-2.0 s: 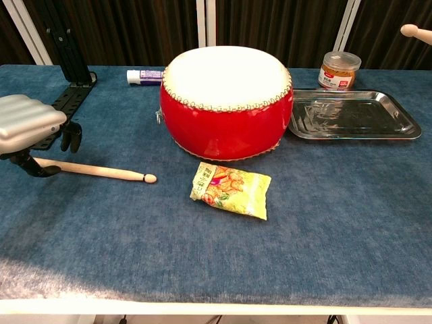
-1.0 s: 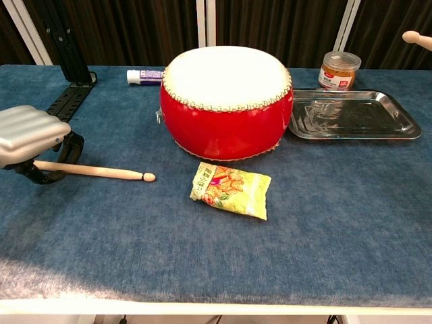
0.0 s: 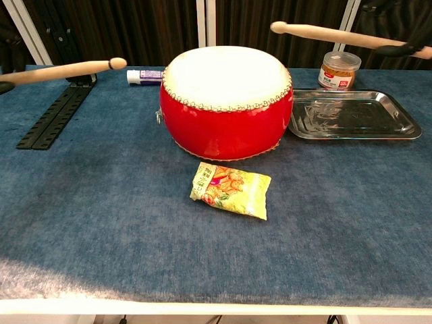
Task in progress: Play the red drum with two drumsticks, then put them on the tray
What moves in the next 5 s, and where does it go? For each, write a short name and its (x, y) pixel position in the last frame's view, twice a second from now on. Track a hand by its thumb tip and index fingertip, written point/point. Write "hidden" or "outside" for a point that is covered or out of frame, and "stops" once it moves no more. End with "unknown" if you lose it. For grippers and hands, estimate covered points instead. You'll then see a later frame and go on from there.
wooden drumstick with black band: (49, 74) (109, 57) (134, 65) (124, 40) (120, 42) (110, 27) (108, 35) (105, 39) (124, 38) (169, 47) (192, 44)
plain wooden drumstick: (355, 40) (323, 52) (313, 14) (310, 44) (313, 19) (344, 46) (415, 55) (365, 101) (352, 114) (360, 122) (358, 120)
left robot hand: (13, 86)/(18, 72) (77, 60)/(92, 22) (110, 69)/(126, 39) (98, 45)/(111, 15) (94, 48)/(108, 18) (82, 38)/(87, 17) (80, 53)/(86, 33) (78, 56)/(85, 37) (97, 52)/(105, 35) (139, 54)/(149, 39) (163, 53)/(171, 39)
right robot hand: (376, 51)/(382, 36) (340, 55)/(342, 40) (334, 23)/(340, 8) (329, 48)/(332, 33) (333, 28)/(340, 13) (342, 52)/(344, 37) outside (380, 108)/(373, 96) (387, 112)/(352, 72) (366, 16)/(378, 0) (287, 25)/(292, 11)

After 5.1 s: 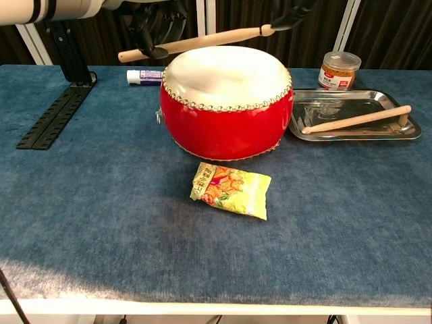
wooden drumstick with black band: (196, 43) (203, 30) (202, 22) (200, 20) (200, 19) (200, 17) (227, 7) (315, 16) (390, 45) (397, 65) (386, 78)
left robot hand: (167, 53)/(175, 39) (173, 43)/(176, 30) (177, 35)/(168, 24) (179, 31)/(170, 21) (181, 30)/(171, 19) (179, 26)/(170, 15) (164, 26)/(158, 7) (112, 28)/(102, 3) (59, 40)/(38, 15) (36, 58)/(22, 30) (25, 66)/(28, 28)
right robot hand: (271, 27)/(275, 14) (237, 25)/(245, 7) (222, 29)/(230, 3) (207, 23)/(214, 4) (201, 17)/(206, 6) (201, 16)/(207, 5) (226, 7)/(235, 1) (319, 16)/(326, 6) (392, 46)/(393, 32) (398, 70)/(388, 56) (382, 85)/(355, 57)

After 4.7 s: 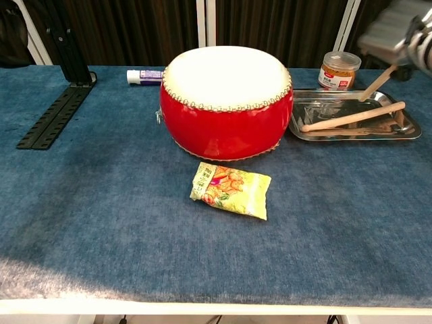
wooden drumstick with black band: (391, 70) (382, 84) (390, 115) (405, 132) (410, 132) (401, 132) (385, 126) (370, 115) (363, 111) (360, 105) (361, 101)
left robot hand: (30, 64)/(24, 34) (22, 68)/(31, 24) (12, 69)/(28, 19) outside outside outside outside outside outside outside outside
right robot hand: (393, 76)/(378, 62) (375, 92)/(339, 54) (362, 96)/(323, 44) (395, 89)/(365, 33) outside (429, 132)/(400, 108) (391, 145)/(367, 122) (378, 132)/(358, 117) (378, 130)/(356, 110) (358, 122)/(345, 106) (356, 112)/(347, 98)

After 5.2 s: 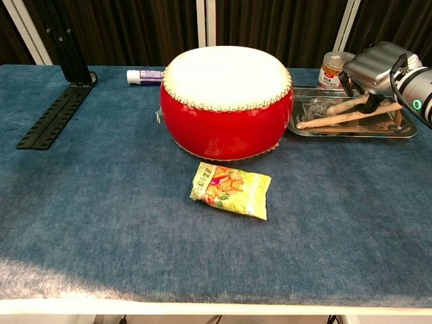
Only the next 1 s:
wooden drumstick with black band: (362, 101) (337, 109) (335, 109)
right robot hand: (357, 108)/(350, 95) (373, 99)/(351, 54) outside

